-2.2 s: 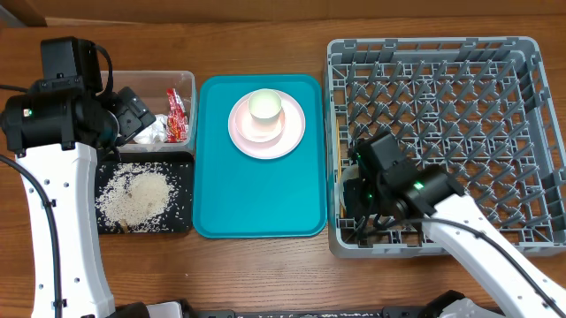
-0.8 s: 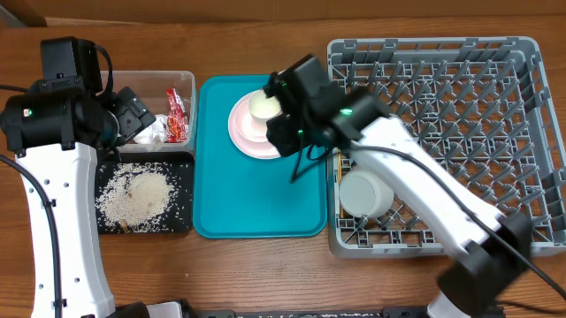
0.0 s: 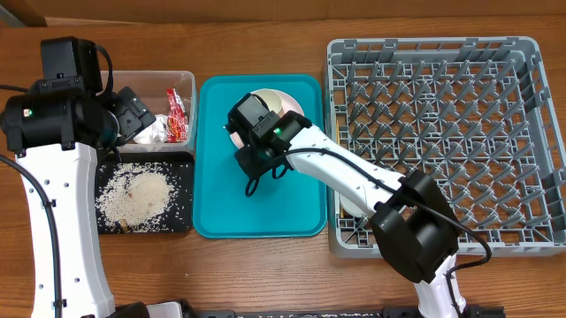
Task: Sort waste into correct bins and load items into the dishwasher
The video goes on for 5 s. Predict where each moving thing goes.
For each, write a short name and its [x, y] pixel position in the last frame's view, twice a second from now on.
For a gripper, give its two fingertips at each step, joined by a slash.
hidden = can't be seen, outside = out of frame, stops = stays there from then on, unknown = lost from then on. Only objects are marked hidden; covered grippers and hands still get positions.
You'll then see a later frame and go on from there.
white cup: [264, 107] [264, 107] [264, 109] [264, 122] [261, 142] [260, 145] [260, 145] hidden hidden hidden hidden
small pink bowl: [260, 119] [260, 119] [260, 121] [260, 133] [258, 153] hidden hidden [257, 155] stops
pink plate: [266, 125] [266, 125] [267, 127] [266, 141] [264, 163] stops
robot's right gripper: [248, 165]/[255, 159] [247, 164]/[256, 155] [248, 165]/[258, 155] [253, 182]/[264, 172] [242, 213]/[255, 201] [231, 176]/[243, 164] [237, 160]/[249, 150] [244, 156]/[256, 147] [248, 159]/[258, 152] [252, 161]/[259, 155] [253, 159]/[256, 156]

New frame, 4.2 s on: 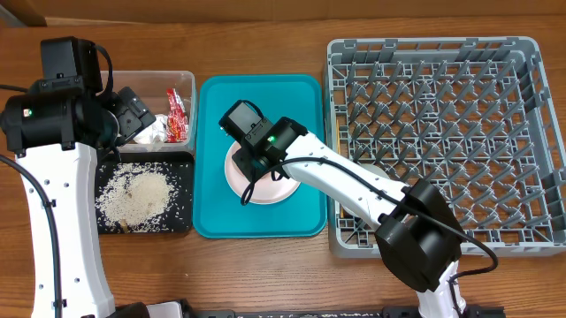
white cup: hidden hidden hidden hidden [305, 100] [324, 100] [340, 106] [339, 127] [337, 122] [333, 121] [346, 109]
robot's right gripper: [251, 162]/[260, 154] [252, 161]/[258, 156] [254, 157]/[254, 157] [256, 137]/[256, 137] [298, 99]/[298, 99] [361, 71]/[361, 71] [355, 94]/[355, 94] [350, 120]/[350, 120] [349, 114]/[349, 114] [346, 115]/[346, 115] [353, 118]/[353, 118]

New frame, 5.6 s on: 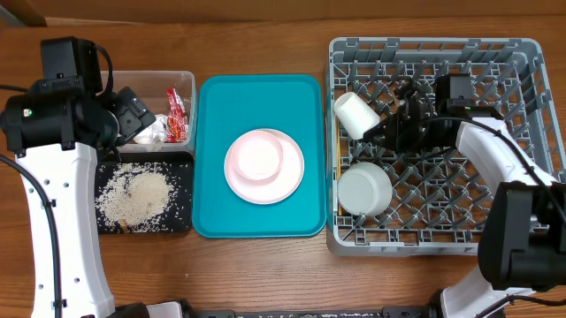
robot's right gripper: [365, 135]/[367, 136] [402, 126]/[406, 127] [352, 109]/[358, 107] [345, 112]/[348, 111] [363, 138]/[365, 138] [344, 149]/[353, 148] [327, 153]/[340, 151] [332, 148]/[344, 146] [330, 155]/[338, 154] [335, 160]/[337, 160] [331, 150]/[336, 149]

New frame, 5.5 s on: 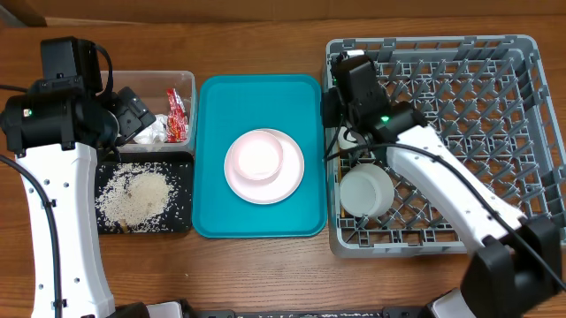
robot's right gripper: [334, 97]/[339, 96] [363, 112]/[365, 112] [385, 122]/[387, 122] [343, 135]/[387, 126] [259, 173]/[293, 165] [259, 176]/[298, 168] [273, 162]/[296, 157] [241, 183]/[264, 166] [225, 176]/[244, 159] [241, 179]/[254, 167] [251, 176]/[259, 169]

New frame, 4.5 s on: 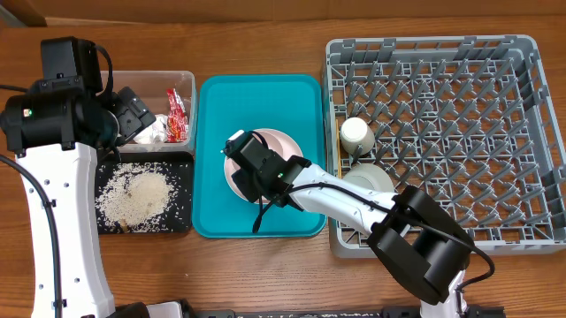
small pink bowl: [257, 155] [266, 156] [266, 157] [266, 157] [266, 157] [266, 157] [270, 158] [264, 143] [251, 117] [281, 91] [311, 60]
robot's right gripper: [241, 179]/[254, 167] [251, 176]/[259, 169] [251, 170]/[257, 165] [245, 174]/[255, 165] [251, 170]/[256, 165] [255, 173]/[259, 169] [257, 175]/[260, 172] [252, 170]/[252, 170] [239, 125]/[239, 124] [274, 87]/[274, 87] [307, 52]/[307, 52]

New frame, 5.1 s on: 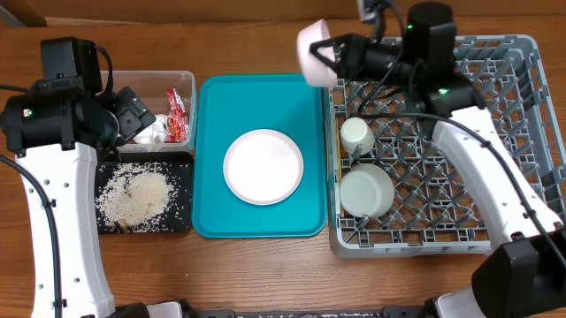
small pink bowl: [317, 54] [332, 34] [344, 36] [342, 68] [350, 75] [349, 74] [349, 74] [349, 74] hidden [359, 79] [367, 83]
robot's right gripper: [315, 43]/[315, 43] [334, 20]/[334, 20] [347, 22]/[347, 22] [345, 50]/[345, 50] [377, 55]/[377, 66] [423, 44]/[422, 69] [434, 56]/[449, 77] [371, 73]/[372, 73] [325, 68]/[325, 68] [371, 78]/[372, 78] [385, 54]/[391, 54]

